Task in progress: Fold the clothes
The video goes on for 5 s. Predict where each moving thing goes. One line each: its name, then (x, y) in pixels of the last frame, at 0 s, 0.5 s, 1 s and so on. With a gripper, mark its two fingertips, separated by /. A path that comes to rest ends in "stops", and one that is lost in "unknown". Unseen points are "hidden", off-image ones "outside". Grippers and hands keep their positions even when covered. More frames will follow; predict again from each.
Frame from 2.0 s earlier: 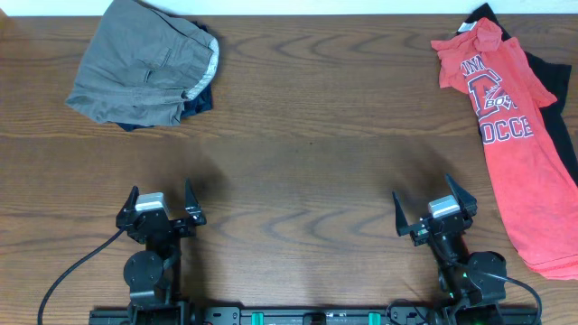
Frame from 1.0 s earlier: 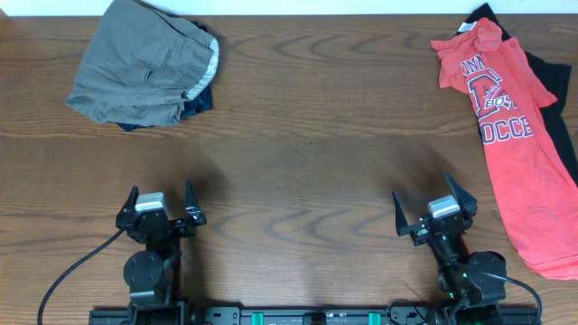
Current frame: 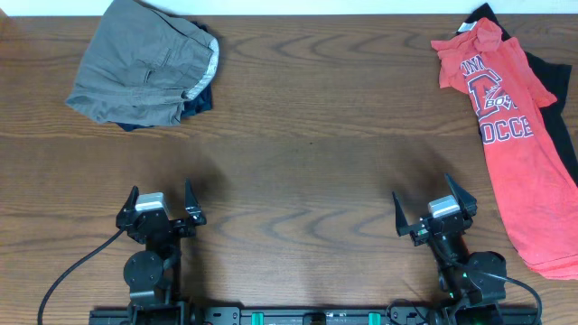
robot's left gripper: (141, 188)/(188, 180) (141, 187)/(189, 180) (145, 170)/(195, 168) (146, 129)/(196, 127) (159, 134)/(205, 132) (164, 139)/(208, 137) (164, 139)/(208, 136) (164, 139)/(208, 136) (164, 139)/(208, 136) (164, 138)/(208, 136) (163, 133)/(207, 131)
robot's right gripper: (394, 192)/(443, 175) (400, 186)/(450, 170) (409, 175)/(465, 158) (418, 111)/(475, 93) (397, 84)/(441, 67) (464, 32)/(513, 30) (501, 77)/(534, 83) (500, 93)/(526, 98) (512, 96)/(527, 99) (522, 99)/(522, 99) (518, 93)/(518, 93)

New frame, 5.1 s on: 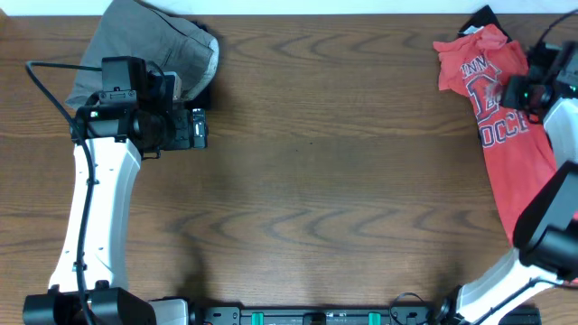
red soccer T-shirt: (517, 150) (476, 152) (379, 156) (372, 163) (373, 167) (373, 168) (373, 167) (373, 166) (368, 166) (361, 165) (356, 165)
robot's left gripper: (163, 133)/(207, 131) (163, 132)/(207, 130) (163, 132)/(207, 130) (163, 128)/(207, 126) (210, 115)/(251, 124) (292, 123)/(325, 144) (299, 133)/(326, 151) (304, 129)/(305, 130) (286, 113)/(287, 114) (215, 143)/(217, 143) (195, 162)/(202, 163)
robot's right gripper: (511, 86)/(511, 86) (392, 102)/(392, 102) (294, 167)/(295, 165) (283, 204)/(295, 187) (361, 109)/(394, 101) (422, 97)/(455, 103) (424, 100)/(454, 106) (425, 99)/(453, 104) (426, 99)/(453, 104) (423, 99)/(450, 104) (421, 100)/(450, 105)

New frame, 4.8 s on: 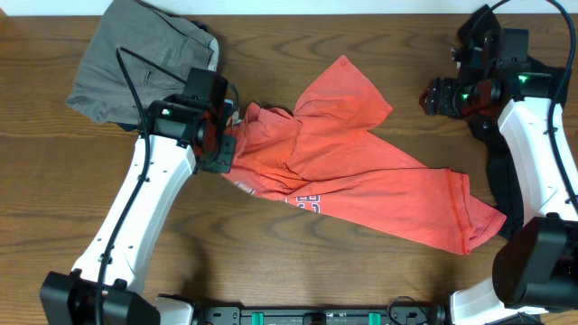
robot's left gripper: (207, 159)/(213, 160) (187, 140)/(212, 139) (231, 107)/(260, 110) (247, 112)/(279, 116) (265, 117)/(295, 122) (275, 126)/(303, 134) (272, 126)/(297, 132) (276, 131)/(294, 136) (281, 127)/(282, 127) (263, 107)/(264, 108) (243, 108)/(245, 108)
robot's right gripper: (421, 100)/(450, 105) (420, 100)/(450, 105) (420, 101)/(451, 107) (420, 101)/(451, 107) (418, 104)/(448, 110) (417, 106)/(447, 112) (417, 106)/(447, 112) (417, 105)/(448, 111) (417, 104)/(448, 110) (417, 105)/(446, 111) (417, 137)/(442, 143)

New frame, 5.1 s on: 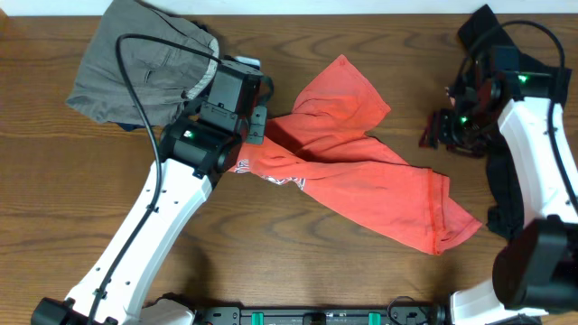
red soccer T-shirt: (351, 161) (350, 161) (350, 161) (350, 161) (350, 161) (350, 157) (349, 134) (344, 106) (340, 98) (324, 101) (341, 77)
robot's left gripper: (240, 107)/(242, 107) (240, 107)/(241, 107) (242, 110)/(243, 110) (241, 110)/(243, 110) (241, 110)/(243, 110) (240, 109)/(241, 109) (203, 67)/(204, 67) (176, 47)/(178, 46) (138, 14)/(139, 14) (121, 13)/(123, 13) outside
robot's right gripper: (422, 146)/(449, 153) (420, 168)/(449, 175) (429, 164)/(460, 174) (428, 169)/(458, 179) (423, 174)/(439, 181) (430, 172)/(430, 172) (477, 91)/(477, 91) (518, 60)/(518, 60) (533, 54)/(533, 54) (534, 55)/(534, 55) outside

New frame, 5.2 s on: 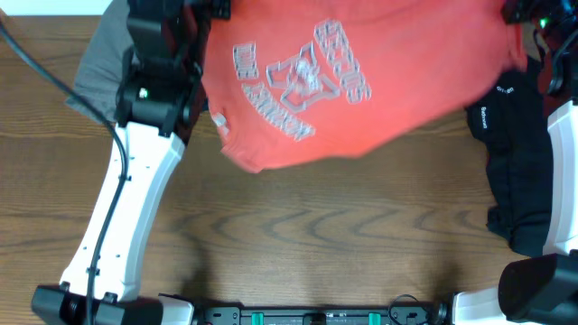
red soccer T-shirt: (348, 68) (339, 41) (347, 61) (347, 55) (343, 80) (333, 98) (344, 45) (350, 18) (337, 62) (324, 98) (326, 112)
robot's left gripper: outside outside outside outside outside outside outside outside (209, 47)/(211, 47) (223, 105)/(224, 105) (260, 184)/(261, 185)
robot's right gripper: outside outside outside outside outside outside outside outside (472, 27)/(472, 27) (456, 85)/(456, 85) (462, 95)/(462, 95)

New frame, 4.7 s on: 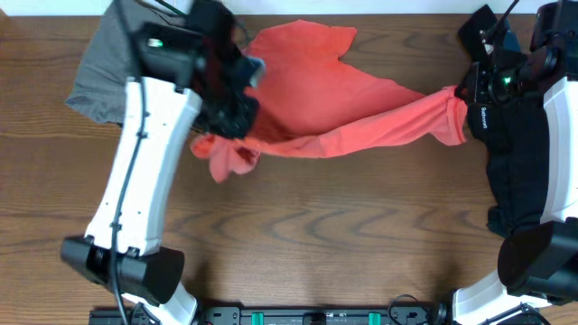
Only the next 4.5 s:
red soccer T-shirt: (326, 103) (327, 118) (327, 125) (324, 126) (323, 126) (323, 126) (324, 126) (331, 128) stops
robot's left gripper: (241, 133)/(242, 134) (274, 211)/(275, 211) (276, 218)/(300, 232) (219, 132)/(262, 136) (216, 131)/(254, 134) (228, 138)/(248, 139) (247, 139)/(248, 139) (290, 138)/(291, 138) (277, 131)/(307, 143) (225, 89)/(257, 93)
robot's right gripper: (457, 92)/(457, 92) (463, 96)/(463, 96) (457, 95)/(472, 97) (453, 90)/(477, 93) (453, 87)/(478, 90) stops

